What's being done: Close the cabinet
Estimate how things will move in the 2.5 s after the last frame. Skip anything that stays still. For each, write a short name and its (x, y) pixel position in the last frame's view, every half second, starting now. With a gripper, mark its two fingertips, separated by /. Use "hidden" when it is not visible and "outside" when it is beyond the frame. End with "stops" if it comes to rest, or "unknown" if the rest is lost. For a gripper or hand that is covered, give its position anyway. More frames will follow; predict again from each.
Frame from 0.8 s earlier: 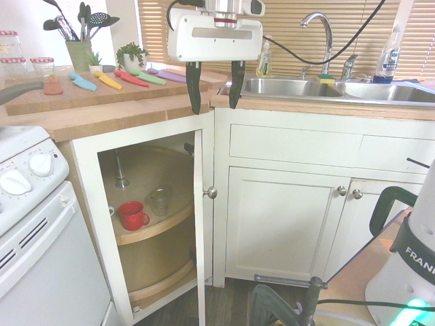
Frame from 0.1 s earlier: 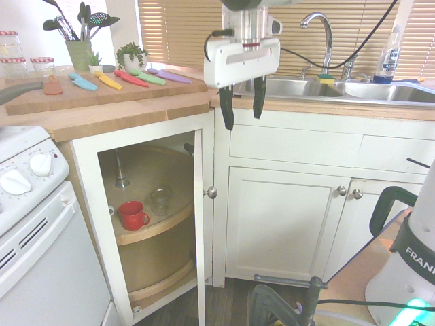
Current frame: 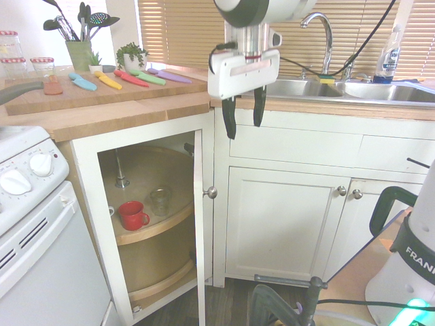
robot gripper: (232, 139)/(257, 126) (224, 170)/(241, 156) (213, 171)/(228, 156) (213, 171)/(226, 158) (216, 170)/(222, 164) (208, 174)/(211, 170)

